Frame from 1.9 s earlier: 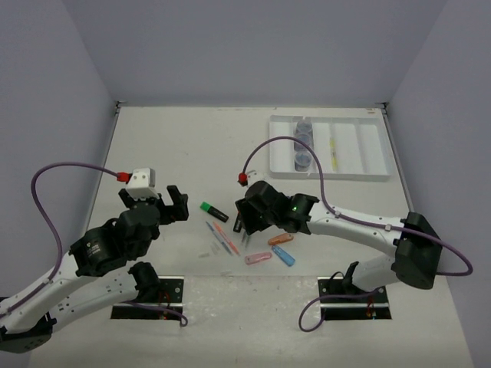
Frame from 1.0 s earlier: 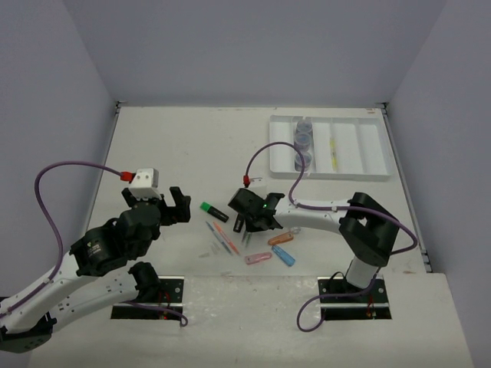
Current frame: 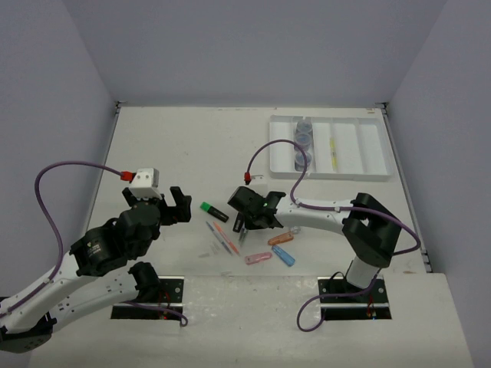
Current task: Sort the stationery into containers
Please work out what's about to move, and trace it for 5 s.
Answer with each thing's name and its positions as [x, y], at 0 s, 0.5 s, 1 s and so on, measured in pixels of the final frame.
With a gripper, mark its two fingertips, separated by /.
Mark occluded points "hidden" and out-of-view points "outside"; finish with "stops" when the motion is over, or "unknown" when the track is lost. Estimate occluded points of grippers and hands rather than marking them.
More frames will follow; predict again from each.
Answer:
thin green pen: [249, 229] [249, 229] [248, 229] [247, 229] [245, 228] [245, 228] [245, 228] [250, 230] [256, 233] [261, 236] [264, 238]
robot's right gripper: [251, 223]/[255, 223] [249, 223]/[253, 222] [249, 225]/[253, 224] [248, 225]/[252, 224] [247, 225]/[250, 224] [246, 224]/[249, 224] [246, 224]/[249, 223] [245, 222]/[248, 222] [250, 221]/[253, 220] [263, 226]/[268, 226] [265, 231]/[270, 232]

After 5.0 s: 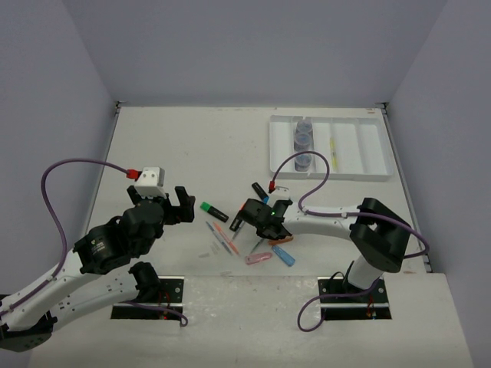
thin green pen: [264, 238] [262, 231] [257, 217] [272, 209] [280, 212] [288, 215] [290, 213] [293, 213] [295, 214] stops
robot's left gripper: [163, 196]/[193, 197] [163, 196]/[193, 197] [163, 196]/[193, 197] [187, 234]/[212, 224] [188, 258]/[206, 243] [204, 265]/[219, 258] [194, 256]/[208, 246] [193, 250]/[207, 242] [199, 241]/[214, 240] [193, 248]/[206, 243] [192, 254]/[205, 250]
robot's right gripper: [265, 231]/[270, 232] [263, 233]/[266, 234] [260, 228]/[262, 228] [270, 202]/[272, 202] [282, 212]/[283, 212] [287, 209]/[289, 210] [290, 208]/[291, 208] [292, 207]/[294, 207] [297, 209]/[298, 209] stops

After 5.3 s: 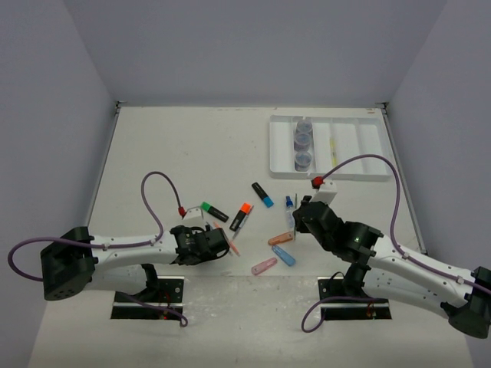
robot's left gripper: [197, 253]/[209, 250] [195, 255]/[207, 251] [190, 260]/[198, 256] [192, 271]/[200, 267] [191, 274]/[199, 270] [191, 274]/[199, 270] [192, 273]/[197, 270] [206, 257]/[211, 256] [210, 251]/[216, 251] [201, 232]/[213, 230] [172, 193]/[198, 187]

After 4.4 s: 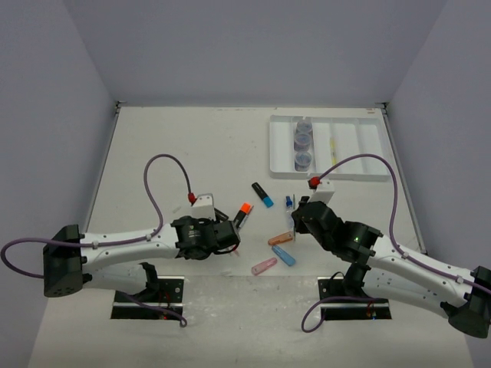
thin green pen: [294, 218] [295, 217] [295, 216] [293, 216] [292, 215] [292, 215] [292, 215] [292, 215] [292, 215] [287, 217] [253, 233]
clear greenish pen cap: [177, 209] [175, 206] [174, 203] [174, 203] [174, 203] hidden hidden [175, 206] [176, 206] [181, 202] [206, 177]
clear pen cap: [213, 256] [213, 256] [212, 258] [210, 263] [208, 269] [206, 273] stops
robot's left gripper: [204, 240]/[216, 238] [174, 201]/[199, 193] [173, 168]/[201, 171] [163, 176]/[187, 185] [170, 190]/[184, 197] [168, 196]/[183, 203] [170, 199]/[180, 204] [173, 202]/[179, 205] [176, 202]/[178, 203] [179, 202]/[179, 202] [209, 169]/[209, 169]
robot's right gripper: [293, 213]/[295, 213] [294, 212]/[295, 212] [294, 209]/[296, 209] [291, 210]/[293, 210] [290, 210]/[292, 210] [290, 211]/[292, 211] [291, 211]/[292, 210] [291, 211]/[292, 210] [291, 210]/[292, 210] [289, 211]/[291, 211] [248, 231]/[249, 230]

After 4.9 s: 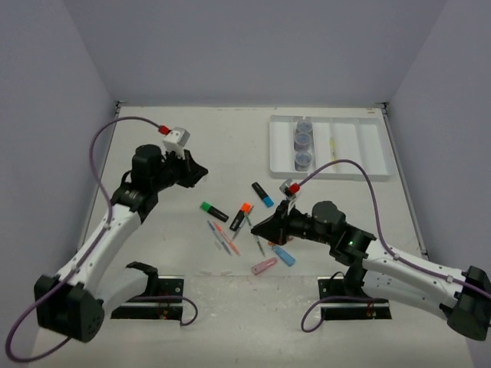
thin green pen: [255, 234] [243, 227] [232, 221] [230, 218] [231, 217] [230, 217] [229, 217] [229, 215] [227, 213] [226, 211] [223, 208]
clear greenish pen cap: [206, 176] [212, 182] [218, 187] [221, 188] [222, 188] [220, 187] [220, 187] [221, 187] [222, 188] [221, 189] [216, 185]
robot's left gripper: [207, 170]/[207, 170] [216, 180]/[216, 180] [215, 181]/[215, 181] [219, 181]/[219, 181] [219, 182]/[219, 182] [218, 180]/[218, 180] [218, 180]/[218, 180] [218, 179]/[218, 179] [219, 181]/[219, 181] [221, 183]/[221, 183] [219, 183]/[220, 187]
robot's right gripper: [251, 230]/[252, 229] [224, 222]/[225, 221] [227, 218]/[228, 217] [229, 215]/[230, 214] [229, 213]/[230, 212] [228, 213]/[229, 212] [227, 213]/[228, 212] [226, 212]/[227, 211] [226, 210]/[227, 209] [226, 208]/[227, 207] [222, 203]/[223, 202]

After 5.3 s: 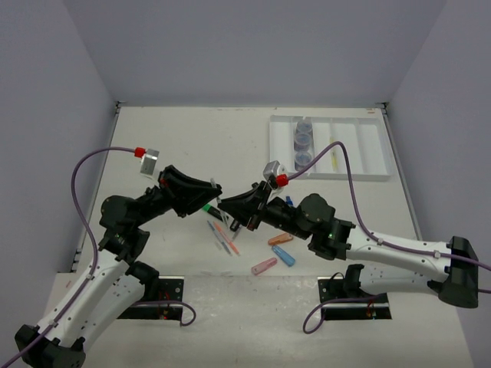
thin green pen: [220, 206] [217, 208] [215, 208] [215, 208] [211, 206] [203, 201] [200, 197] [248, 180] [295, 163] [329, 153] [330, 154]
clear greenish pen cap: [213, 184] [212, 186] [211, 185] [210, 187] hidden hidden hidden hidden hidden hidden [329, 142]
robot's left gripper: [220, 186]/[220, 189] [221, 193]/[221, 193] [218, 182]/[219, 197] [214, 163]/[218, 180] [219, 179]/[219, 179] [213, 174]/[213, 175] [202, 172]/[202, 172] [155, 155]/[179, 154] [157, 184]/[184, 185] [164, 187]/[191, 192] [153, 188]/[181, 187]
robot's right gripper: [219, 203]/[219, 202] [209, 207]/[212, 200] [203, 214]/[204, 212] [204, 217]/[204, 215] [205, 216]/[205, 214] [199, 208]/[200, 207] [191, 206]/[191, 205] [253, 156]/[254, 155] [321, 137]/[323, 137] [326, 149]/[336, 149] [266, 169]/[293, 166]

